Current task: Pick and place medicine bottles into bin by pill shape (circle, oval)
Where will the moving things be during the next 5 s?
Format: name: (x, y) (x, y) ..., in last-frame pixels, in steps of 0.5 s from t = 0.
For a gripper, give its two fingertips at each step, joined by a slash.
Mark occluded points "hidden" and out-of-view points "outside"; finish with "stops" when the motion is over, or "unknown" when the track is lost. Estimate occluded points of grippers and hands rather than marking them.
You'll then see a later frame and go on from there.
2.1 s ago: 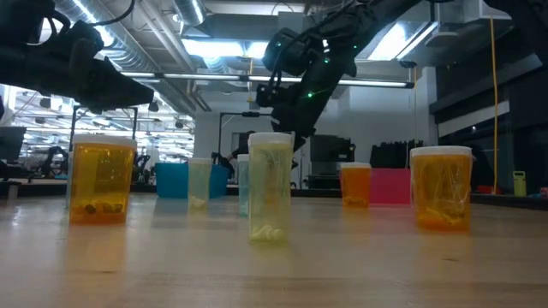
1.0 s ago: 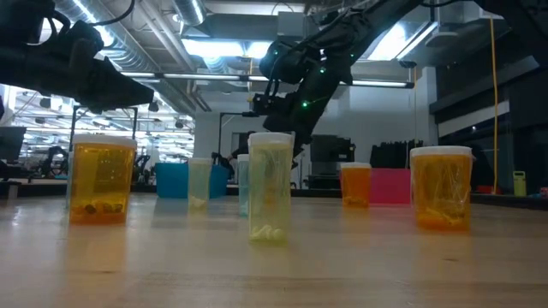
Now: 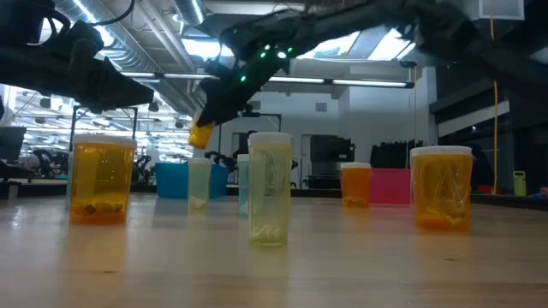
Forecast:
small amber pill bottle: (201, 130) (203, 156) hidden hidden hidden hidden hidden hidden hidden hidden hidden
robot's right gripper: (199, 124)/(208, 126) (201, 141)/(213, 146) (206, 138)/(219, 144) (299, 109)/(306, 115) (386, 120)/(386, 125) (407, 177)/(410, 183) (407, 178)/(411, 185) (382, 150)/(383, 161) (324, 115)/(319, 128) (278, 180)/(274, 184) (250, 174)/(248, 178)

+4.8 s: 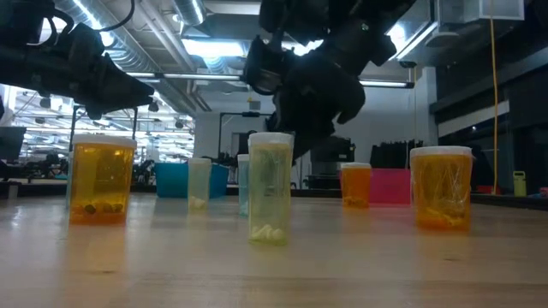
light blue pill bottle: (249, 186) (249, 186) (249, 186) (298, 126) (345, 132) (369, 158) hidden hidden hidden hidden hidden
robot's right gripper: (257, 178)/(253, 182) (248, 175)/(247, 177) (245, 173)/(247, 176) (278, 123)/(281, 125) (353, 123)/(357, 121) (363, 153)/(368, 152) (369, 156)/(375, 155) (371, 163)/(377, 162) (385, 173)/(392, 171) (372, 160)/(386, 158) (388, 160)/(399, 156)

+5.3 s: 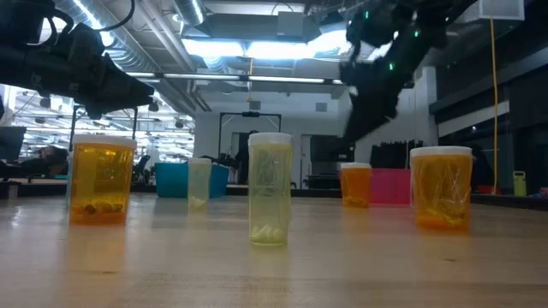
pale yellow pill bottle: (270, 188) (270, 188) (270, 188) (269, 188) (268, 188) (268, 188) (263, 156) (288, 142) (335, 153) (363, 159) hidden
robot's right gripper: (344, 139)/(352, 143) (329, 104)/(320, 120) (338, 185)/(319, 188) (297, 152)/(279, 165) (277, 163)/(263, 172) (270, 182)/(255, 187) (252, 177)/(251, 178) (304, 90)/(307, 89) (354, 124)/(359, 122) (358, 167)/(364, 167) (346, 152)/(358, 153)

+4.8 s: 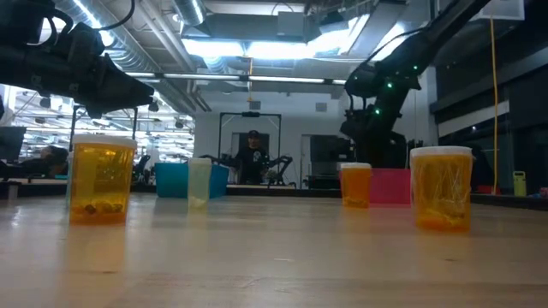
robot's right gripper: (356, 167)/(365, 168) (338, 131)/(351, 137) (297, 100)/(304, 111) (255, 60)/(259, 74) (231, 163)/(236, 168) (203, 186)/(212, 188) (190, 177)/(200, 179) (193, 172)/(198, 173) (284, 142)/(288, 139) (356, 166)/(359, 163) (368, 178)/(375, 174)

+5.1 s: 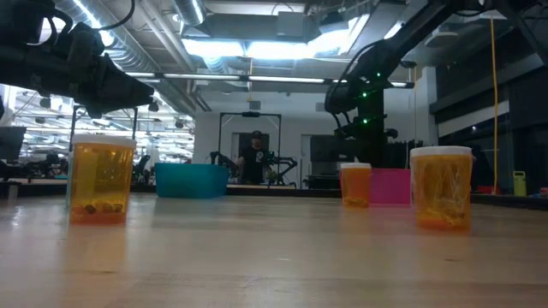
light blue pill bottle: (78, 181) (78, 181) (78, 181) (78, 181) (113, 187) (170, 197) (172, 198) (172, 198) (172, 198) (171, 197) (177, 192)
robot's left gripper: (152, 100)/(153, 93) (152, 100)/(153, 93) (152, 100)/(153, 93) (96, 121)/(95, 115) (77, 174)/(74, 169) (150, 123)/(149, 118) (120, 79)/(118, 74) (135, 39)/(131, 30) (135, 45)/(129, 36) (135, 47)/(129, 37) (135, 51)/(129, 43)
robot's right gripper: (367, 178)/(376, 172) (297, 140)/(308, 143) (226, 116)/(233, 125) (242, 121)/(249, 129) (247, 124)/(253, 133) (258, 129)/(264, 138) (239, 121)/(237, 129) (186, 147)/(185, 147) (182, 189)/(180, 185) (182, 204)/(182, 200) (179, 204)/(183, 204)

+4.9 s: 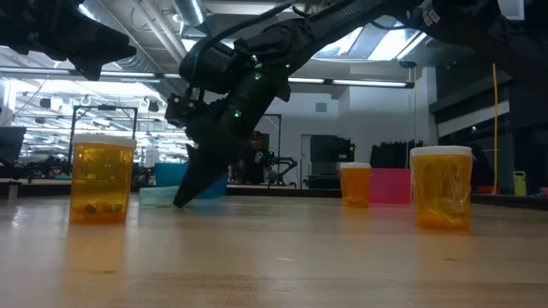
light blue pill bottle: (167, 197) (219, 173) (311, 144) (348, 147) hidden hidden hidden hidden hidden hidden hidden
orange pill bottle: (355, 186) (355, 186) (355, 186) (355, 186) (355, 186) (353, 186) (349, 185) (344, 185) (324, 184) (280, 182) (236, 181)
robot's left gripper: (135, 51)/(129, 43) (134, 56)/(128, 48) (133, 59)/(127, 51) (134, 59)/(128, 50) (134, 59)/(128, 50) (134, 59)/(128, 50) (129, 65)/(120, 55) stops
robot's right gripper: (178, 204)/(181, 203) (230, 179)/(232, 179) (318, 138)/(320, 137) (369, 166)/(374, 164) (365, 168)/(376, 167) (351, 131)/(360, 138) (393, 138)/(393, 142) (393, 189)/(395, 188) (325, 201)/(328, 196) (256, 190)/(262, 185) (230, 194)/(237, 190)

